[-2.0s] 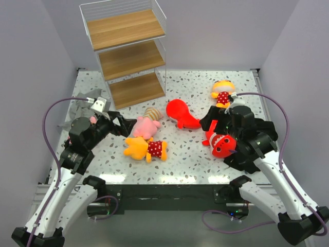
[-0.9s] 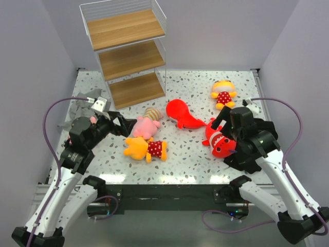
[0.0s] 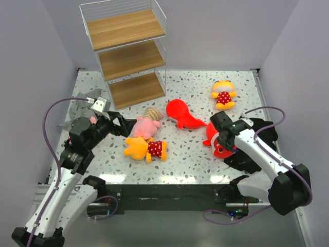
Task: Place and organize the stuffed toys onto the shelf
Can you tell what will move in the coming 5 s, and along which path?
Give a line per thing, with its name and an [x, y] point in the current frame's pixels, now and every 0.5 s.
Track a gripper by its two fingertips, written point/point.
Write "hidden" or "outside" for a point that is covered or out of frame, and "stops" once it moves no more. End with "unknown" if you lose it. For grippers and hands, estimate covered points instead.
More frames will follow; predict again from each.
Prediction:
red shark plush: [220, 140] [212, 128] [180, 129] [172, 135] [171, 136] [172, 135] [172, 136] [163, 89] [133, 30] [113, 16] [102, 21]
robot's left gripper: [120, 113]/[136, 119] [120, 113]/[136, 119] [136, 119]/[146, 127] [158, 122]/[165, 135] [156, 122]/[158, 142] [157, 131]/[158, 146] [160, 140]/[160, 140] [153, 113]/[153, 113] [125, 41]/[125, 41] [122, 27]/[122, 27] [109, 29]/[110, 29]
robot's right gripper: [225, 144]/[228, 146] [224, 129]/[224, 129] [194, 125]/[194, 125] [186, 130]/[186, 130] [185, 130]/[186, 130] [186, 129]/[186, 129] [186, 129]/[186, 129] [189, 126]/[200, 119] [196, 127]/[208, 121] [199, 130]/[211, 124] [199, 132]/[212, 126]

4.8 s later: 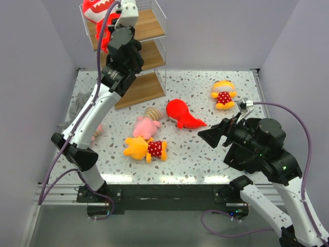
red shark plush: [182, 115] [182, 115] [182, 115] [182, 115] [182, 115] [182, 115] [182, 115] [182, 116] [180, 109] [178, 100] [180, 95]
robot's left gripper: [112, 28]/[112, 28] [111, 31]/[112, 31] [107, 30]/[117, 30] [105, 27]/[129, 29] [125, 63]/[146, 70] [133, 103]/[149, 112] [136, 107]/[150, 116] [136, 107]/[151, 116] [137, 107]/[151, 117] [148, 109]/[158, 118] [162, 106]/[167, 114]
robot's right gripper: [199, 131]/[212, 126] [199, 131]/[212, 126] [200, 131]/[212, 126] [200, 128]/[214, 124] [198, 127]/[214, 126] [194, 125]/[205, 123] [189, 123]/[201, 118] [184, 122]/[192, 118] [184, 118]/[185, 118] [179, 110]/[179, 111] [181, 103]/[181, 104]

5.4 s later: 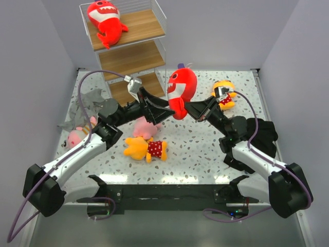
red shark plush: [181, 92] [181, 91] [174, 80] [156, 42] [147, 20] [144, 18] [142, 17] [143, 19] stops
robot's left gripper: [170, 103]/[175, 111] [174, 108]/[174, 108] [172, 102]/[172, 102] [152, 56]/[152, 56] [149, 38]/[149, 38] [138, 28]/[138, 28] [143, 24]/[143, 24] [141, 20]/[151, 22] [133, 21]/[152, 26] [113, 92]/[132, 92] [115, 135]/[129, 126]
robot's right gripper: [182, 103]/[182, 103] [183, 103]/[182, 104] [187, 106]/[185, 107] [195, 111]/[199, 110] [198, 115]/[206, 115] [198, 117]/[207, 116] [201, 118]/[212, 116] [205, 120]/[216, 118] [207, 120]/[220, 119] [205, 123]/[221, 127] [195, 133]/[208, 136]

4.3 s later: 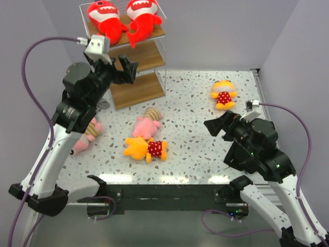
yellow plush in polka-dot dress: [145, 149] [146, 149] [146, 149] [151, 155] [158, 159] [166, 161] [180, 150] [174, 143] [164, 138] stops
robot's left gripper: [116, 58]/[137, 62] [114, 127]/[129, 121] [119, 146]/[131, 138] [137, 144]/[137, 144] [149, 143]/[149, 143] [158, 145]/[158, 145] [166, 126]/[171, 131] [148, 128]/[160, 129] [141, 132]/[153, 133] [151, 130]/[160, 137] [155, 151]/[154, 163]
robot's right gripper: [205, 121]/[220, 124] [201, 128]/[216, 132] [184, 138]/[194, 142] [163, 146]/[171, 148] [168, 148]/[175, 147] [169, 153]/[175, 149] [185, 146]/[185, 146] [183, 133]/[189, 136] [172, 125]/[181, 127] [185, 122]/[194, 124] [194, 123]/[203, 124]

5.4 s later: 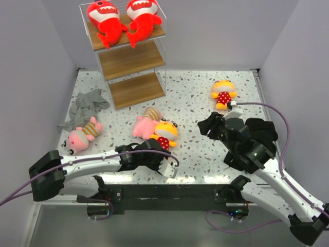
yellow plush in polka-dot dress: [164, 138] [165, 137] [171, 125] [155, 92] [151, 73] [150, 65] [148, 56] [142, 56] [146, 52] [140, 54] [140, 55]
robot's left gripper: [164, 151]/[160, 161] [166, 152]/[166, 153] [174, 134]/[174, 134] [159, 94]/[159, 94] [157, 69]/[157, 69] [157, 61]/[157, 61] [157, 56]/[157, 56] [151, 59]/[151, 59] [155, 59]/[155, 59] [153, 53]/[158, 65] [158, 71]/[171, 89]
robot's right gripper: [199, 123]/[208, 124] [203, 125]/[212, 126] [205, 125]/[215, 127] [202, 126]/[218, 129] [200, 127]/[217, 130] [199, 126]/[216, 129] [199, 126]/[216, 129] [197, 126]/[214, 129] [195, 127]/[212, 130] [194, 127]/[211, 130] [199, 121]/[217, 126]

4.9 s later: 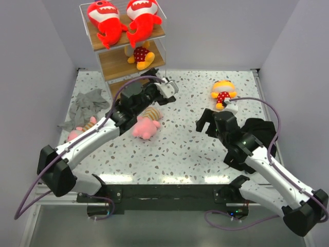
yellow plush in polka-dot dress: [224, 94] [224, 94] [224, 94] [223, 93] [224, 93] [226, 92] [226, 92] [202, 112] [188, 127] [178, 136] [179, 137]
robot's left gripper: [159, 70]/[171, 88] [152, 100]/[167, 114] [139, 93]/[157, 104] [140, 94]/[158, 105] [137, 93]/[155, 103] [137, 94]/[155, 104] [138, 94]/[156, 105] [136, 94]/[155, 105] [147, 97]/[164, 109] [153, 102]/[166, 113] [183, 129]/[190, 136]
robot's right gripper: [198, 122]/[216, 127] [220, 112]/[231, 120] [224, 105]/[231, 113] [231, 103]/[231, 103] [219, 112]/[220, 112] [235, 93]/[242, 102] [235, 102]/[236, 103] [216, 114]/[216, 114] [195, 138]/[195, 138] [196, 130]/[203, 137] [228, 121]/[236, 125]

